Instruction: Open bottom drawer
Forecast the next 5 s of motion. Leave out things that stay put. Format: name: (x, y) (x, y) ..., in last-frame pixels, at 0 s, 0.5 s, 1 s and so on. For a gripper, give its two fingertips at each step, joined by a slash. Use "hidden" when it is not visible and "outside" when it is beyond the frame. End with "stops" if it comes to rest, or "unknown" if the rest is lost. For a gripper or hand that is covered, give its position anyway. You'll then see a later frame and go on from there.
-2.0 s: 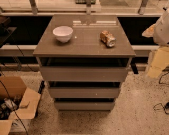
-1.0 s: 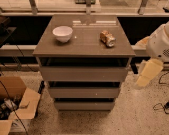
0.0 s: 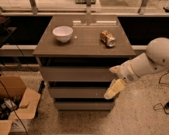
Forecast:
robot gripper with yellow fingers: (110, 69)/(106, 98) (109, 74)/(104, 102) (108, 79)/(101, 106) (109, 88)/(100, 114) (111, 94)/(101, 118) (113, 99)/(104, 118) (114, 102)/(106, 118) (108, 103)/(98, 119) (101, 104)/(89, 119) (97, 104)/(86, 117) (97, 103)/(85, 115)

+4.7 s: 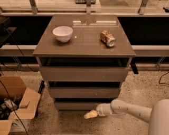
gray bottom drawer: (84, 105) (84, 105) (84, 105) (84, 105) (84, 105) (84, 105) (84, 106) (84, 106) (84, 107) (84, 107) (84, 108)
robot gripper with yellow fingers: (96, 104)/(85, 117) (97, 103)/(85, 114) (98, 102)/(86, 112) (98, 100)/(87, 109) (97, 100)/(87, 108) (97, 101)/(88, 108) (96, 101)/(87, 108) (95, 103)/(87, 109) (96, 104)/(87, 111) (96, 105)/(88, 112) (96, 108)/(90, 115)

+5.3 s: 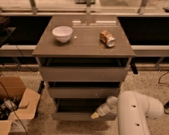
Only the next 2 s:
gray bottom drawer: (84, 110) (84, 110) (84, 110) (84, 111) (84, 113)
robot gripper with yellow fingers: (96, 110)/(92, 117) (96, 110)/(92, 117) (96, 110)/(91, 118) (96, 113)/(90, 122) (97, 117)/(90, 127)

